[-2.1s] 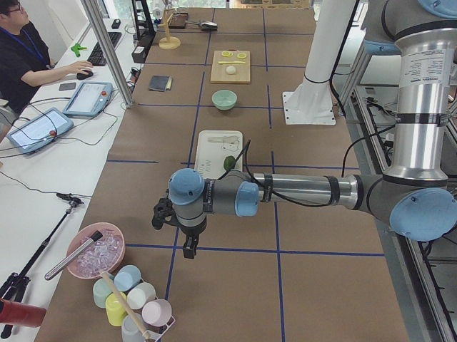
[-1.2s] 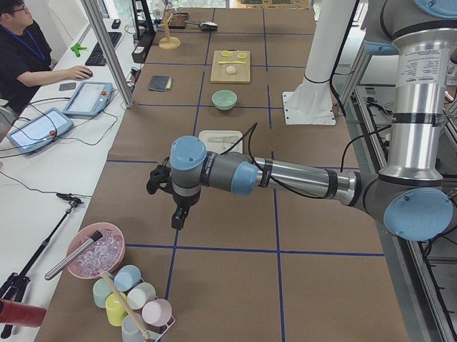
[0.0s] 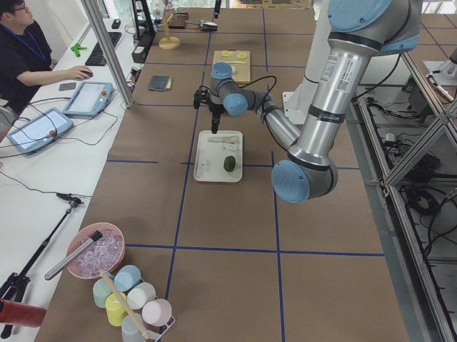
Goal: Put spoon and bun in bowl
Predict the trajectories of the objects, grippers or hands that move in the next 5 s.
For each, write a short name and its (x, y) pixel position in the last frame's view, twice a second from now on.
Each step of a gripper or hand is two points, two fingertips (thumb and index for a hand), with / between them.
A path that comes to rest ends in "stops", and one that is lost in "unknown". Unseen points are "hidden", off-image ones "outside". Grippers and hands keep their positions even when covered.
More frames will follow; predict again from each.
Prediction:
white spoon: (224, 139) (224, 139) (224, 139) (224, 139) (224, 139) (222, 136) (216, 127) (209, 118) (206, 112) (206, 110) (206, 108)
robot's left gripper: (214, 133)/(216, 119) (218, 141)/(220, 128) (220, 144)/(221, 133) (219, 146)/(221, 136) (219, 145)/(221, 137) (219, 141)/(219, 139) (205, 137)/(205, 135) (201, 123)/(201, 120) (203, 111)/(203, 109) stops
robot's right gripper: (219, 17)/(220, 13) (221, 27)/(223, 23) (221, 32)/(223, 27) (221, 32)/(223, 28) (221, 32)/(223, 28) (221, 32)/(223, 28) (220, 38)/(222, 34) (223, 56)/(225, 51) (232, 71)/(233, 63) stops

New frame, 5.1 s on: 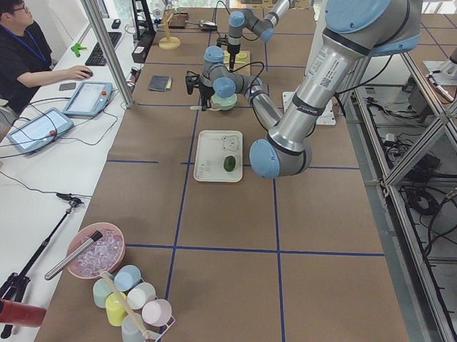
white spoon: (206, 108) (210, 102) (214, 96) (217, 91) (218, 98) stops
round white bun: (231, 70) hidden hidden hidden hidden hidden hidden hidden hidden (227, 97) (227, 97)
human hand on the right: (86, 76)/(92, 74) (86, 76)/(92, 74) (86, 76)/(92, 74) (86, 76)/(92, 74) (86, 76)/(92, 74) (86, 76)/(92, 74) (86, 76)/(92, 74) (80, 74)/(86, 74) (69, 73)/(75, 73) (58, 71)/(65, 72) (54, 68)/(61, 71)
robot's left gripper: (204, 111)/(203, 109) (204, 108)/(204, 106) (210, 98)/(210, 95) (215, 95)/(215, 93) (216, 97)/(216, 94) (220, 99)/(217, 88) (210, 104)/(211, 92) (193, 115)/(198, 102) (190, 119)/(196, 107) (190, 121)/(196, 110) (190, 124)/(196, 112)
robot's right gripper: (233, 72)/(233, 67) (230, 67)/(230, 66) (225, 56)/(226, 54) (224, 50)/(224, 49) (224, 50)/(224, 49) (223, 51)/(223, 50) (224, 60)/(224, 59) (227, 79)/(227, 78) (229, 93)/(229, 92) (228, 96)/(229, 92) (226, 96)/(228, 87)

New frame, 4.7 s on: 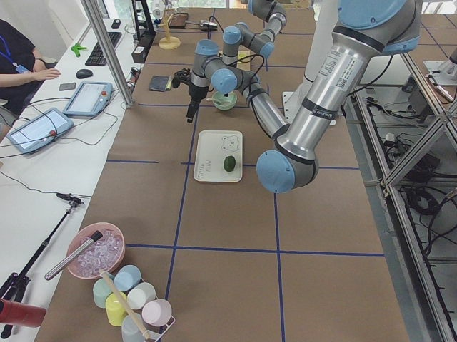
human hand on the right: (54, 70)/(61, 72) (55, 68)/(60, 70) (55, 66)/(60, 68) (60, 66)/(65, 68) (73, 71)/(79, 71) (86, 76)/(92, 74) stops
robot's left gripper: (190, 123)/(196, 111) (190, 124)/(196, 112) (189, 125)/(195, 113) (178, 136)/(187, 123) (168, 172)/(180, 155) (168, 213)/(182, 193) (174, 229)/(186, 207) (185, 242)/(195, 218) (199, 255)/(206, 229) (201, 262)/(207, 236) (201, 259)/(208, 233)
robot's right gripper: (227, 96)/(229, 90) (225, 97)/(227, 88) (222, 96)/(224, 87) (218, 72)/(219, 63) (216, 42)/(216, 34) (220, 19)/(218, 12) (222, 9)/(220, 3) (225, 5)/outside (227, 1)/outside stops

